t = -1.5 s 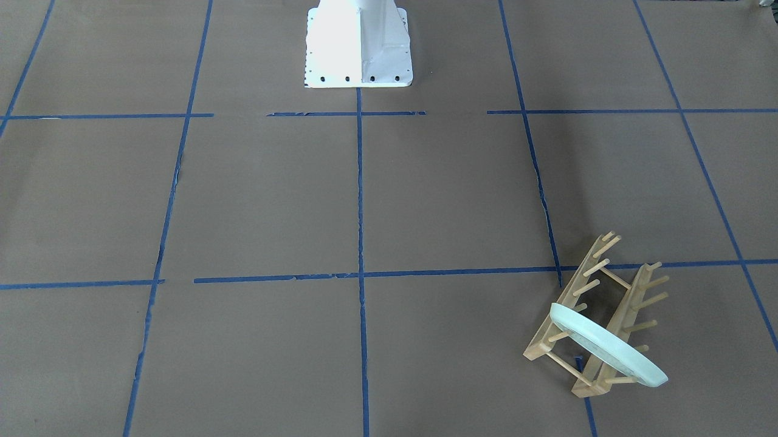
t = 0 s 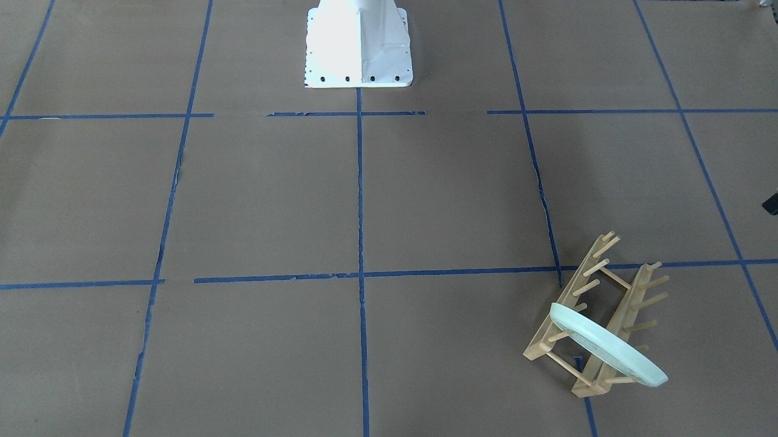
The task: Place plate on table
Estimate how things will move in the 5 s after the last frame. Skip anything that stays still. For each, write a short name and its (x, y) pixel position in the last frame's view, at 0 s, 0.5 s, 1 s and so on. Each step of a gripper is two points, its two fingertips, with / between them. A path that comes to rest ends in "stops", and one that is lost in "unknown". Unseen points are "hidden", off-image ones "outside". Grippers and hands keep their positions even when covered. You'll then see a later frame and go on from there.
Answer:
light green plate: (608, 345) (608, 345) (608, 345) (608, 345) (608, 345) (622, 332) (628, 314) (560, 243) (524, 214) (497, 201) (471, 187)
robot's left gripper: outside/(775, 210) (676, 245)/(663, 253) (636, 288)/(651, 312) (636, 329)/(658, 362) (635, 345)/(654, 375) (642, 359)/(643, 361) (673, 326)/(674, 327) (581, 251)/(581, 252) (483, 221)/(483, 222) (448, 210)/(447, 210) (429, 199)/(428, 199)

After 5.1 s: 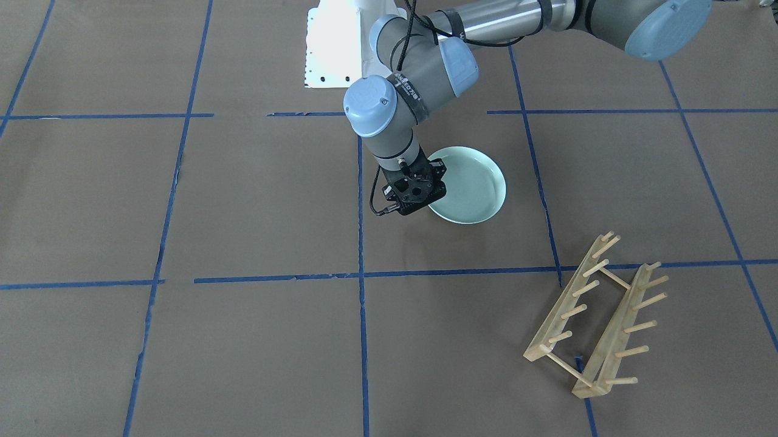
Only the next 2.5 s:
robot's left gripper: (426, 199)/(425, 199) (453, 198)/(422, 207) (601, 222)/(545, 223) outside/(728, 209) outside/(760, 173) outside

